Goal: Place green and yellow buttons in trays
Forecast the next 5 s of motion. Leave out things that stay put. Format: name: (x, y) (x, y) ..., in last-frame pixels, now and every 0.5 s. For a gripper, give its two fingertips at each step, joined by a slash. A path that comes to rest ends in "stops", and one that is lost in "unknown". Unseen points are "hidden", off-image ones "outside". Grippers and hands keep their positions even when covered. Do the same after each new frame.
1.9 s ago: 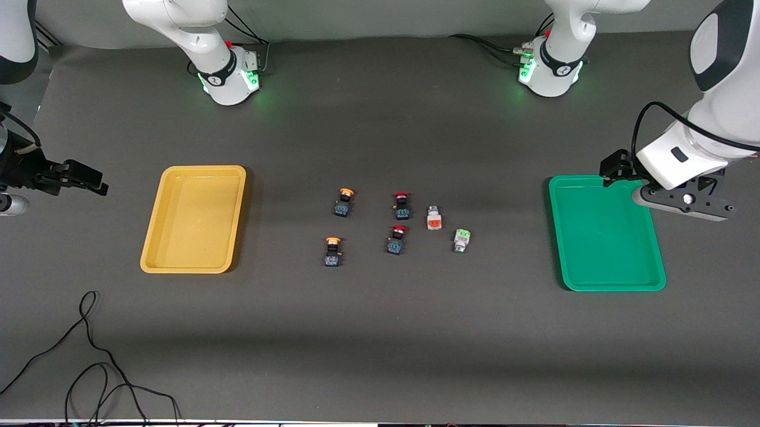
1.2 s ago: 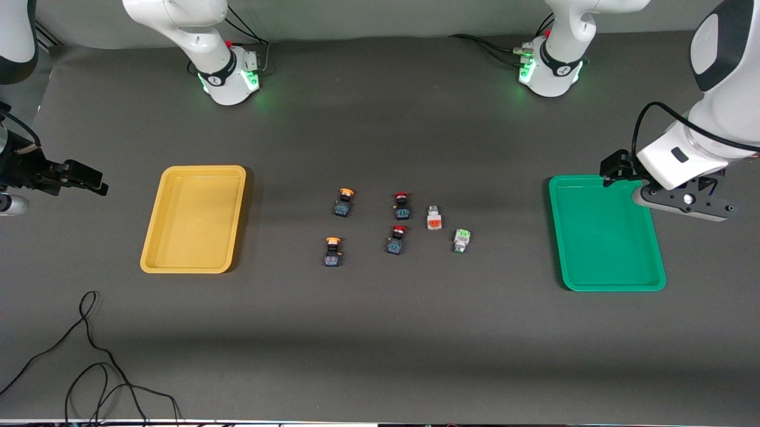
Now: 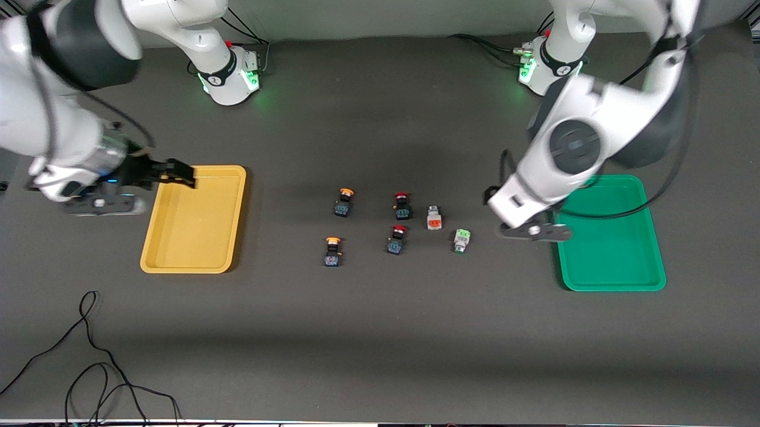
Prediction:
white button with green top: (462, 241) hidden hidden hidden hidden (548, 195) (645, 208) (666, 222) (639, 227) (624, 229) (620, 228)
black button with yellow cap: (343, 203) (343, 203) (343, 203) (343, 203) (343, 203) (345, 202) (347, 193) (298, 191) (207, 205) (161, 219) (182, 223)
robot's left gripper: (497, 206)/(537, 208) (464, 228)/(499, 230) (443, 235)/(474, 238) (444, 238)/(469, 240) (468, 234)/(483, 235) (549, 194)/(568, 193) (652, 199)/(672, 201) (663, 219)/(680, 222) (628, 225)/(643, 227) (617, 226)/(631, 228) (618, 222)/(653, 225)
robot's right gripper: (154, 186)/(194, 185) (254, 165)/(292, 169) (304, 151)/(340, 155) (308, 172)/(341, 176) (323, 201)/(351, 205) (329, 207)/(350, 210) (334, 208)/(347, 210) (291, 196)/(307, 197) (177, 217)/(194, 215) (166, 224)/(179, 221) (174, 230)/(188, 226)

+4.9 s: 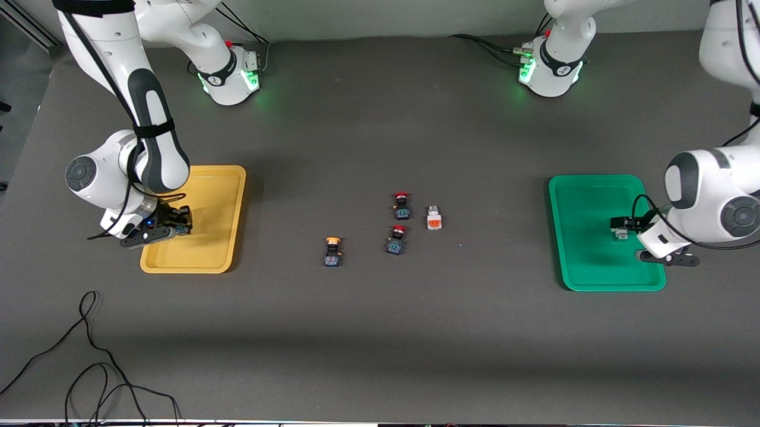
white button with orange top: (435, 218) (435, 218) (435, 218) hidden hidden hidden hidden hidden hidden (552, 191) (604, 214)
black button with yellow cap: (332, 251) (332, 251) (332, 251) (332, 251) (332, 251) (332, 251) (332, 251) (333, 251) (322, 237) (274, 220) (206, 223)
robot's left gripper: (616, 225)/(649, 227) (607, 200)/(645, 204) (507, 207)/(543, 207) (438, 224)/(470, 221) (428, 233)/(457, 230) (426, 231)/(454, 228) (419, 227)/(447, 224) (425, 226)/(440, 223) (452, 215)/(467, 212) (547, 196)/(566, 195) (626, 222)/(644, 223)
robot's right gripper: (176, 229)/(189, 226) (159, 238)/(185, 231) (138, 249)/(171, 239) (202, 250)/(238, 243) (286, 248)/(321, 247) (306, 256)/(338, 257) (314, 262)/(342, 263) (323, 263)/(337, 263) (318, 249)/(332, 250) (266, 234)/(282, 232) (182, 235)/(197, 231)

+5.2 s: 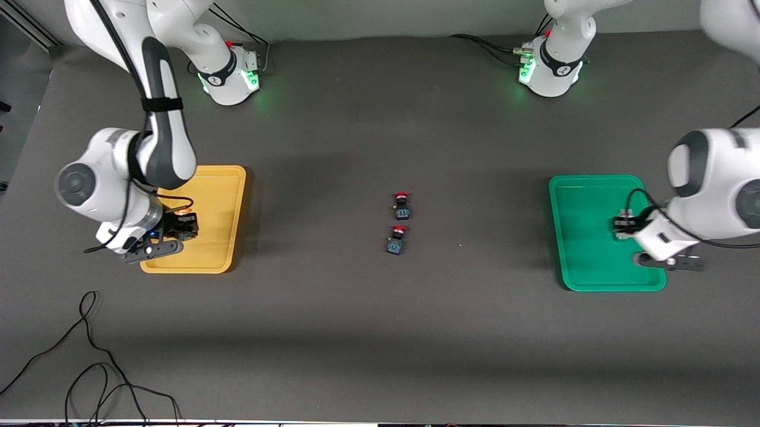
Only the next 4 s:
white button with orange top: (621, 222) (592, 226) (585, 229) stops
black button with yellow cap: (185, 224) (208, 224) (216, 227) stops
robot's left gripper: (614, 229)/(631, 231) (582, 232)/(596, 233) (578, 231)/(596, 233) (579, 227)/(612, 229) (620, 190)/(663, 192) (643, 169)/(693, 173) (642, 168)/(692, 173) (641, 168)/(692, 173) (628, 156)/(678, 162)
robot's right gripper: (180, 235)/(194, 232) (206, 231)/(219, 228) (199, 238)/(223, 232) (162, 237)/(198, 227) (138, 219)/(177, 208) (122, 201)/(166, 195) (97, 185)/(138, 180) (71, 178)/(113, 176) (64, 179)/(108, 177)

